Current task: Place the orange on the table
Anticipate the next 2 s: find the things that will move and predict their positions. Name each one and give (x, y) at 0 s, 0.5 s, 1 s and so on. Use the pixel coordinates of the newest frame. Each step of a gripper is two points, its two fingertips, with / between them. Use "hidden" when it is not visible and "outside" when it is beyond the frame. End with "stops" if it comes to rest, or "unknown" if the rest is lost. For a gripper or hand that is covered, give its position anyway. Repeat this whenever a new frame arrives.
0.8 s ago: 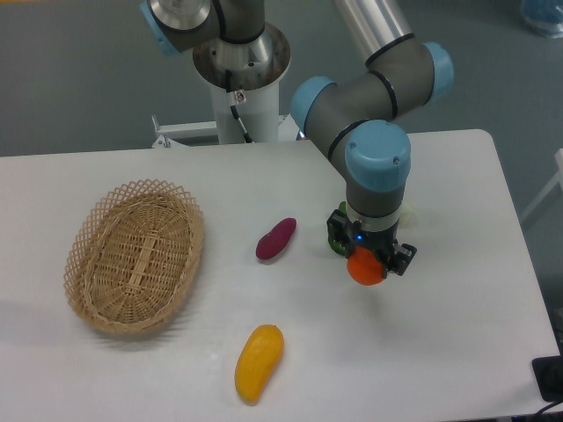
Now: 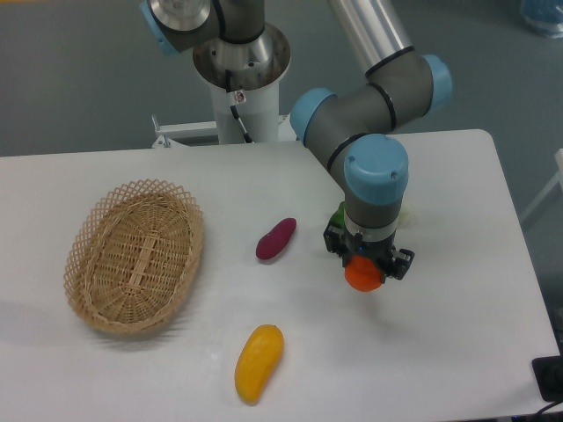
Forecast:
orange: (364, 272) (349, 284) (334, 295) (332, 303) (333, 304)
robot gripper: (346, 266)/(384, 276) (331, 277)/(369, 288) (316, 289)/(354, 300) (307, 291)/(354, 305) (333, 285)/(386, 301)

